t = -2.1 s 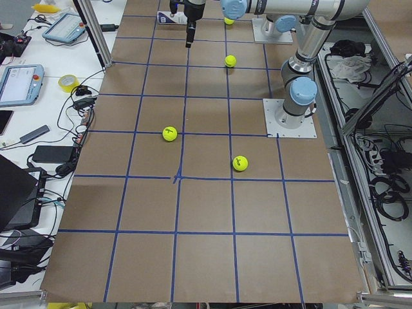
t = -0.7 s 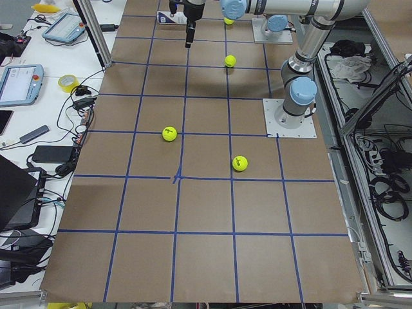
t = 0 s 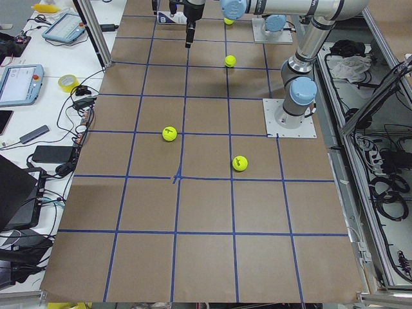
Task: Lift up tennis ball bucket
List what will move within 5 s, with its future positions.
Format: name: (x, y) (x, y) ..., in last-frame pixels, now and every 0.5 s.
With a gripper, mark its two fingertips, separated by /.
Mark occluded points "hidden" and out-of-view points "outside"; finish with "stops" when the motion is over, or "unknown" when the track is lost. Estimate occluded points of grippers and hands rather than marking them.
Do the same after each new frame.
clear tennis ball can: (173, 18) (173, 18) (173, 18) (172, 18) (171, 18) (171, 19) (173, 30) (175, 41) (178, 51) (181, 56) (184, 60)
robot's right gripper: (156, 15)/(157, 7) (160, 20)/(160, 12) (162, 22)/(162, 15) (163, 22)/(164, 16) (161, 17)/(161, 11) (159, 23)/(158, 17) (165, 33)/(159, 27) (175, 51)/(166, 45) (180, 59)/(170, 55) (185, 64)/(175, 61) (191, 70)/(180, 68)

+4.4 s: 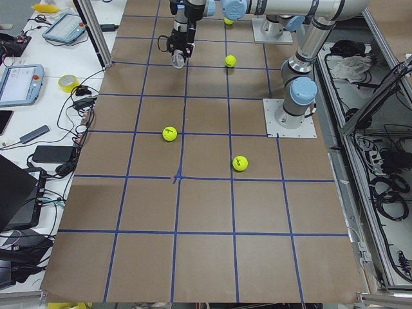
clear tennis ball can: (180, 56) (184, 59) (187, 63) (187, 65) (187, 68) (187, 69) (187, 69) (187, 69) (187, 69) (187, 69) hidden
robot's left gripper: (188, 49)/(189, 36) (188, 49)/(189, 36) (188, 49)/(189, 36) (188, 49)/(189, 36) (188, 49)/(189, 36) (188, 49)/(189, 36) (188, 49)/(189, 36) (188, 50)/(189, 37) (186, 54)/(186, 40) (189, 67)/(190, 52) (191, 76)/(190, 60)
robot's right gripper: (185, 63)/(174, 60) (190, 69)/(179, 68) (192, 72)/(181, 71) (193, 74)/(178, 73) (186, 64)/(170, 60) (173, 39)/(159, 34) (168, 19)/(156, 12) (170, 5)/outside outside outside outside

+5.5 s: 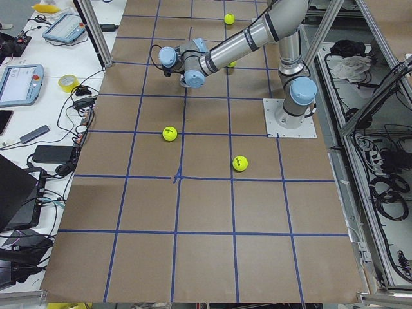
clear tennis ball can: hidden hidden hidden hidden hidden (179, 49) (173, 52) (168, 55) (165, 59) (164, 61) (162, 63)
robot's left gripper: (191, 79)/(190, 64) (189, 80)/(188, 66) (188, 77)/(187, 68) (187, 70)/(187, 67) (184, 53)/(183, 52) (180, 38)/(180, 37) (172, 38)/(172, 37) (171, 39)/(171, 39) (168, 44)/(169, 43) (168, 47)/(168, 47) (164, 42)/(168, 36)

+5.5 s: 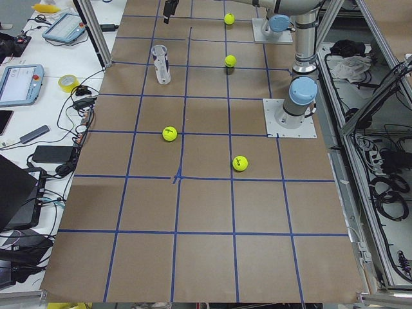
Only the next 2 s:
robot's left gripper: (166, 24)/(171, 16) (173, 25)/(178, 16) (181, 30)/(185, 21) (186, 34)/(189, 24) (188, 36)/(191, 25)

